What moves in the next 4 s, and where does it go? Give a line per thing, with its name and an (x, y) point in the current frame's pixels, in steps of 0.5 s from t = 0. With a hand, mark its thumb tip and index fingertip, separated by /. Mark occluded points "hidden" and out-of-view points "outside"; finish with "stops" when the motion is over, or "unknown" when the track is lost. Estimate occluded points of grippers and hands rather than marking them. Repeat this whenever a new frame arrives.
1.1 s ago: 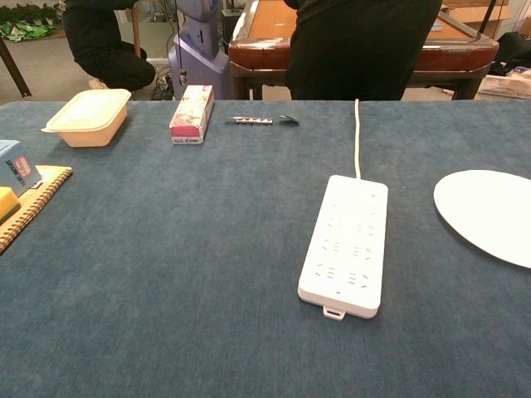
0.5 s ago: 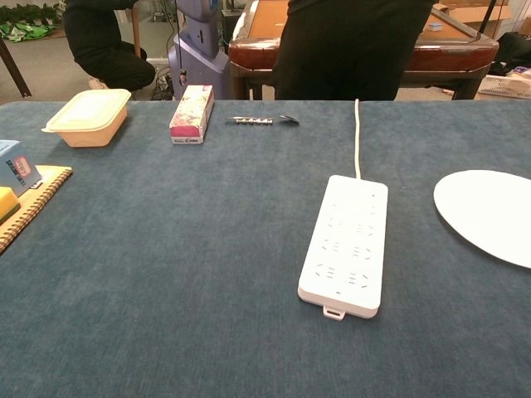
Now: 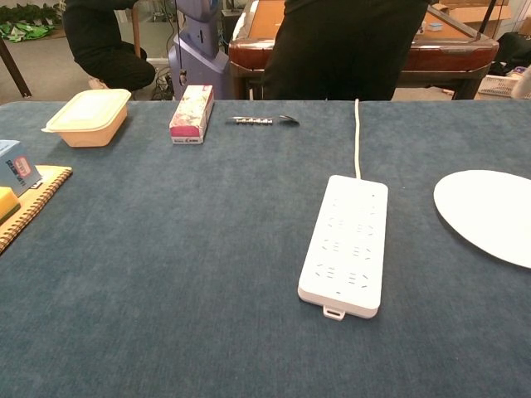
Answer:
five-fingered robot hand: (529, 81)/(516, 95) (453, 121)/(420, 144) (412, 149)/(387, 169) (384, 166)/(363, 186) (377, 171)/(358, 192) (376, 172)/(359, 194) (375, 172)/(359, 195) (383, 144)/(359, 167) (497, 148)/(468, 124)
human hand on the left: outside outside (193, 76)/(183, 78) (160, 51)/(151, 58) (111, 59)/(104, 65) (58, 57)/(51, 62) (21, 50)/(15, 53) outside outside
human hand on the right: outside outside outside (316, 46)/(321, 53) (265, 55)/(269, 62) (201, 52)/(205, 59) (147, 45)/(150, 51) (84, 37)/(89, 44) (57, 30)/(61, 38)

